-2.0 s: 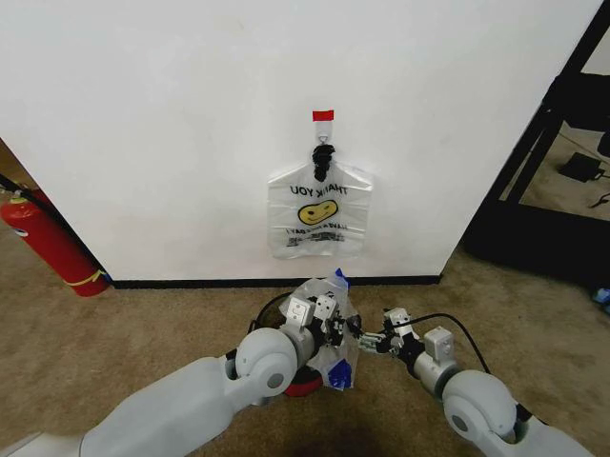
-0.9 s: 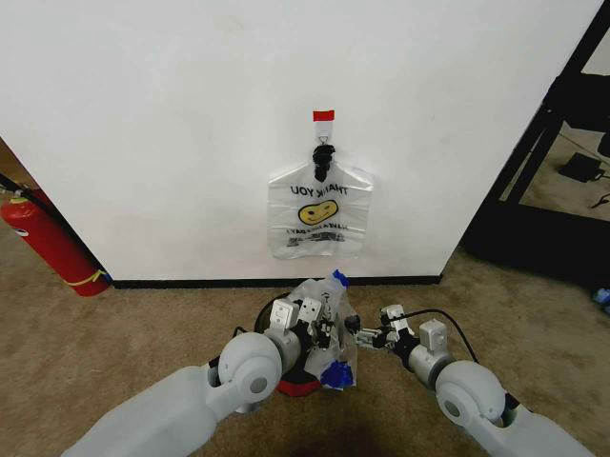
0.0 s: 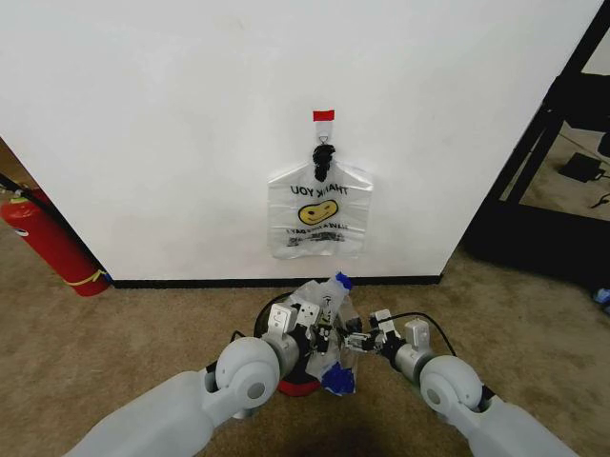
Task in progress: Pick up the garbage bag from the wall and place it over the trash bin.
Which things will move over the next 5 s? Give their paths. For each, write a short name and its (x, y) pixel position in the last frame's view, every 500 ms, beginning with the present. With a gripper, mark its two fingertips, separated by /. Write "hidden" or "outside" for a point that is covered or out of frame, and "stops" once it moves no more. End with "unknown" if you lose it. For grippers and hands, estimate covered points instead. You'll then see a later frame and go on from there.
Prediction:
red trash bin with black rim: (295, 343) (295, 343) (295, 343) (295, 343) (295, 343) (295, 343) (296, 343) (297, 343) (307, 347) (313, 344) (316, 340)
robot's left gripper: (330, 327)/(330, 327) (318, 317)/(318, 317) (292, 310)/(292, 310) (290, 318)/(290, 318) (297, 325)/(297, 325) (300, 328)/(300, 328) (299, 332)/(299, 332) (302, 335)/(302, 335) (299, 333)/(299, 333) (288, 329)/(288, 329) (272, 300)/(286, 306)
robot's right gripper: (368, 319)/(340, 328) (370, 320)/(342, 327) (372, 320)/(344, 327) (375, 319)/(346, 326) (379, 307)/(349, 316) (351, 309)/(324, 323) (345, 315)/(322, 324) (338, 325)/(329, 328) (339, 325)/(339, 325) (358, 317)/(357, 317) (361, 316)/(361, 316)

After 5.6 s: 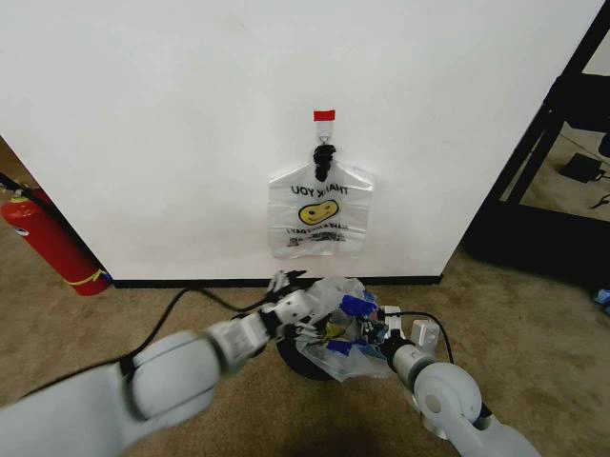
clear plastic bag with blue handles: (340, 330) (345, 329) (344, 331) (343, 335) (343, 337) (338, 332) (331, 326) (326, 325) (320, 325) stops
robot's left gripper: (303, 273)/(327, 311) (337, 277)/(358, 316) (333, 281)/(352, 317) (346, 294)/(356, 311) (350, 301)/(350, 301) (338, 269)/(338, 269) (291, 268)/(291, 268) (271, 280)/(271, 280) (264, 301)/(264, 301) (247, 306)/(247, 306) (251, 320)/(255, 321)

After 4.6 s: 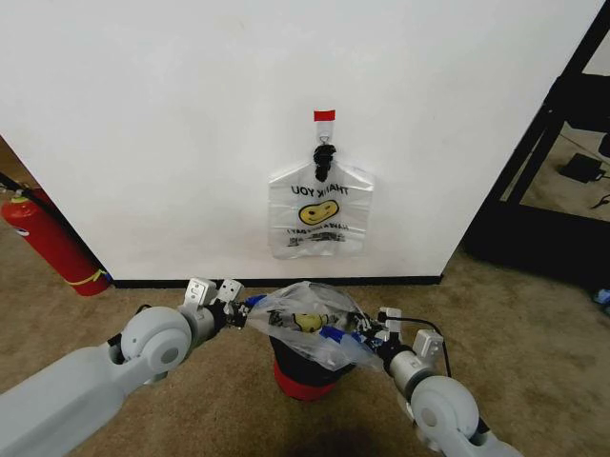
red trash bin with black rim: (315, 341) (318, 338) (322, 335) stops
robot's left gripper: (248, 307)/(248, 307) (251, 320)/(257, 322) (243, 299)/(268, 307) (290, 291)/(323, 317) (320, 321)/(348, 353) (319, 320)/(345, 349) (331, 328)/(346, 344) (336, 346)/(337, 346) (343, 373)/(343, 373) (330, 388)/(330, 388) (318, 394)/(318, 394)

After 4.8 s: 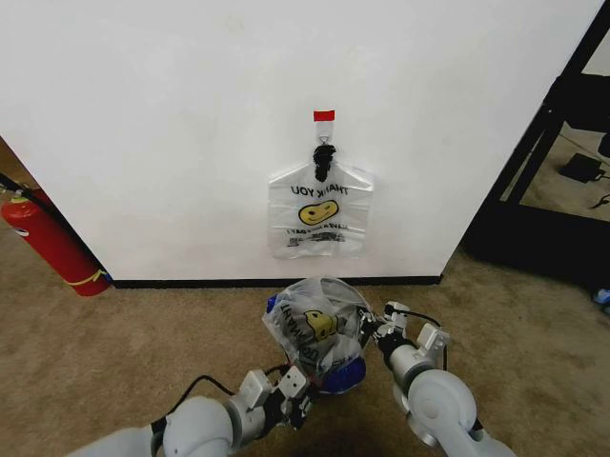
clear plastic bag with blue handles: (317, 331) (315, 330) (321, 329) (326, 328) stops
red trash bin with black rim: (322, 334) (320, 334) (326, 330) (331, 328) (332, 328) stops
robot's left gripper: (320, 388)/(320, 389) (313, 379)/(313, 379) (298, 378)/(307, 386) (284, 329)/(316, 339) (263, 323)/(295, 319) (287, 345)/(304, 345) (297, 347)/(298, 347) (295, 338)/(296, 338) (290, 354)/(290, 354) (265, 327)/(268, 326) (275, 324)/(289, 312)
robot's right gripper: (362, 305)/(361, 305) (358, 306)/(358, 306) (359, 303)/(359, 303) (370, 301)/(370, 301) stops

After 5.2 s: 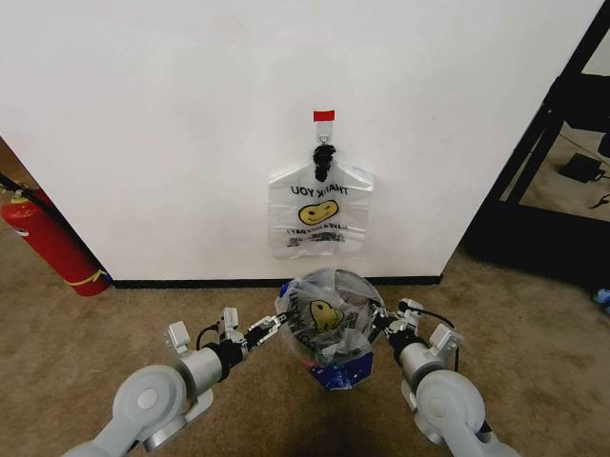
robot's left gripper: (273, 328)/(290, 312) (283, 325)/(288, 321) (284, 323)/(284, 323) (272, 324)/(272, 324) (281, 332)/(281, 332) (260, 324)/(268, 320) (283, 296)/(300, 296) (332, 303)/(332, 303) (347, 307)/(347, 307) (325, 315)/(325, 315) (311, 322)/(311, 322)

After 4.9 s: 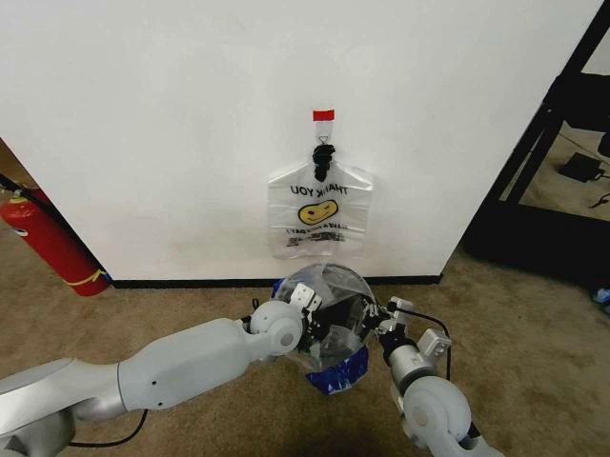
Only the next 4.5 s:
clear plastic bag with blue handles: (324, 323) (321, 325) (317, 325) (313, 324) (309, 327) (312, 327) (316, 326) (313, 326) (306, 332) (302, 333)
red trash bin with black rim: (326, 320) (323, 323) (320, 323) (315, 322) (312, 324) (315, 325) (318, 325) (315, 328) (309, 334) (306, 335)
robot's left gripper: (314, 321)/(314, 321) (326, 321)/(326, 321) (333, 316)/(333, 316) (328, 319)/(328, 320) (318, 321)/(318, 321) (321, 321)/(321, 321) (333, 297)/(333, 298) (304, 264)/(304, 264) (273, 271)/(279, 270) (236, 263)/(262, 261)
robot's right gripper: (366, 292)/(366, 292) (363, 294)/(362, 294) (360, 295)/(360, 295) (356, 294)/(355, 293) (354, 295)/(353, 294) (356, 297)/(355, 297) (360, 298)/(360, 298) (361, 304)/(360, 304) (345, 316)/(345, 316) (346, 324)/(339, 321)

